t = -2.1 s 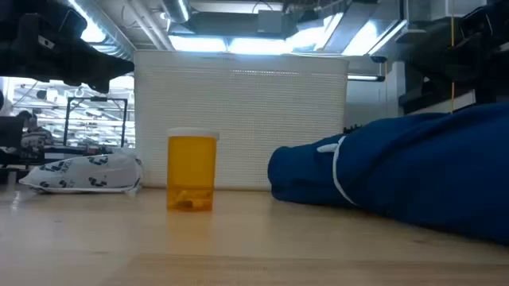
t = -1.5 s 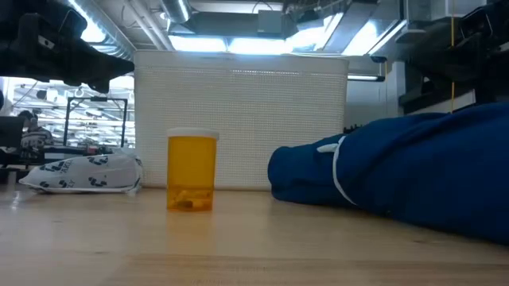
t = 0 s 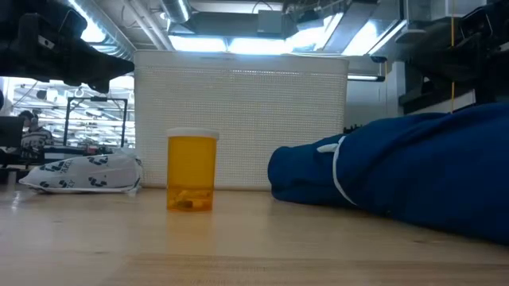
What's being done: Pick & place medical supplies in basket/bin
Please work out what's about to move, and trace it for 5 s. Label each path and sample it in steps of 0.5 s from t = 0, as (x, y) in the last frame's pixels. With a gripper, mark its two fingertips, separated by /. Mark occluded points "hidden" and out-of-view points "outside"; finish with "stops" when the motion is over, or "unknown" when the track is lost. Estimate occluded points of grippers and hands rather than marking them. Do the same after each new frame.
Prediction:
robot's left gripper: (132, 68)/(132, 68) (132, 68)/(132, 68) (132, 68)/(132, 68) (133, 69)/(133, 69) (134, 70)/(134, 70) (127, 74)/(127, 74) (128, 93)/(128, 93) (124, 100)/(124, 100) (111, 99)/(111, 99) (121, 73)/(120, 73) (122, 69)/(122, 69)
robot's right gripper: (411, 58)/(408, 59) (411, 58)/(408, 59) (411, 58)/(408, 59) (411, 58)/(408, 59) (401, 62)/(399, 63) (399, 66)/(399, 67) (382, 55)/(382, 55) (364, 54)/(364, 54) (381, 71)/(381, 71) (414, 76)/(414, 76) (434, 94)/(435, 96)

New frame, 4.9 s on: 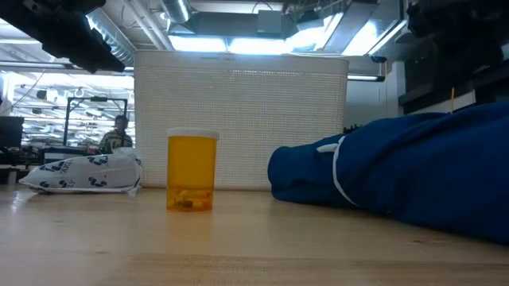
robot's left gripper: (122, 69)/(122, 69) (118, 69)/(118, 69) (118, 69)/(118, 69) (118, 69)/(118, 69) (118, 69)/(118, 69) (119, 69)/(118, 69) (119, 69)/(119, 69) (119, 69)/(119, 69) (119, 69)/(119, 69) (123, 60)/(123, 60) (140, 46)/(140, 46)
robot's right gripper: (434, 94)/(435, 95) (429, 104)/(440, 109) (419, 123)/(442, 124) (409, 163)/(435, 167) (410, 188)/(436, 194) (409, 189)/(435, 195) (406, 186)/(431, 192) (410, 187)/(426, 191) (403, 163)/(418, 168) (375, 78)/(382, 86) (358, 14)/(361, 24)

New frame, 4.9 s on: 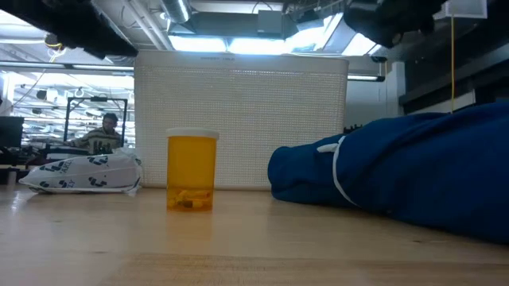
robot's left gripper: (137, 52)/(137, 52) (141, 43)/(141, 43) (142, 40)/(142, 40) stops
robot's right gripper: (362, 22)/(367, 31) outside/(344, 8) outside/(334, 5) (280, 8)/(281, 18) (252, 42)/(255, 47) (241, 51)/(244, 55) (249, 62)/(252, 65) (241, 82)/(242, 86) (230, 121)/(232, 122) (230, 141)/(231, 142) (228, 145)/(230, 146)

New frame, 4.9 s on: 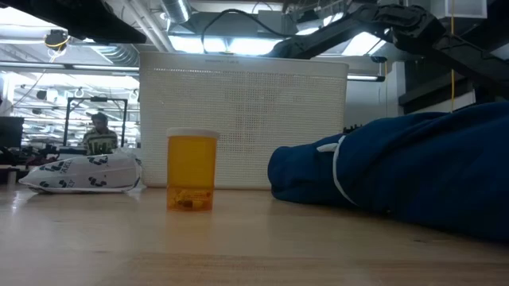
robot's left gripper: (145, 40)/(145, 40) (145, 40)/(145, 40) (145, 40)/(145, 40) (145, 40)/(145, 40) (145, 40)/(145, 40) (145, 40)/(145, 40) (145, 40)/(145, 40) (145, 40)/(145, 40) (145, 40)/(145, 40) (145, 40)/(145, 40) (157, 53)/(157, 53)
robot's right gripper: (228, 144)/(230, 145) (228, 144)/(230, 145) (228, 145)/(230, 146) (226, 144)/(228, 145) (226, 144)/(227, 145) (225, 143)/(227, 145) (224, 125)/(227, 126) (229, 62)/(231, 66) (231, 52)/(231, 54) (249, 50)/(249, 50) (300, 26)/(300, 26)

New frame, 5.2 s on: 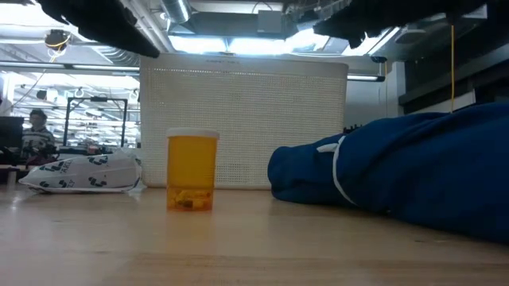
white printed plastic pouch: (86, 173) (86, 173) (86, 173) (86, 173) (86, 173) (86, 173) (86, 173) (85, 173) (78, 173) (67, 173) (58, 173)
robot's left gripper: (157, 56)/(157, 56) (161, 70)/(161, 70) (132, 116)/(132, 116) (145, 119)/(138, 126) (154, 115)/(139, 128) (152, 146)/(134, 161) (145, 155)/(125, 168) (147, 160)/(126, 173) (138, 167)/(117, 180) (129, 176)/(120, 182) (126, 178)/(116, 183)
robot's right gripper: (312, 28)/(312, 28) (324, 51)/(324, 52) (324, 57)/(324, 57) (321, 63)/(321, 64) stops

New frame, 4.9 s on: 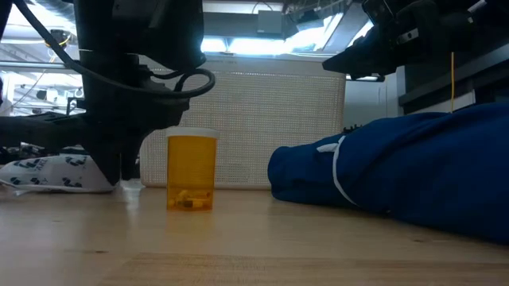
white printed plastic pouch: (60, 173) (53, 172) (48, 169) (47, 155) (48, 128) (60, 91) (95, 56) (127, 12) (186, 5) hidden (257, 20)
robot's left gripper: (125, 178)/(116, 182) (119, 180)/(104, 186) (101, 178)/(100, 178) (97, 166)/(97, 166) (116, 77)/(116, 77) (115, 31)/(115, 31) outside outside outside outside outside

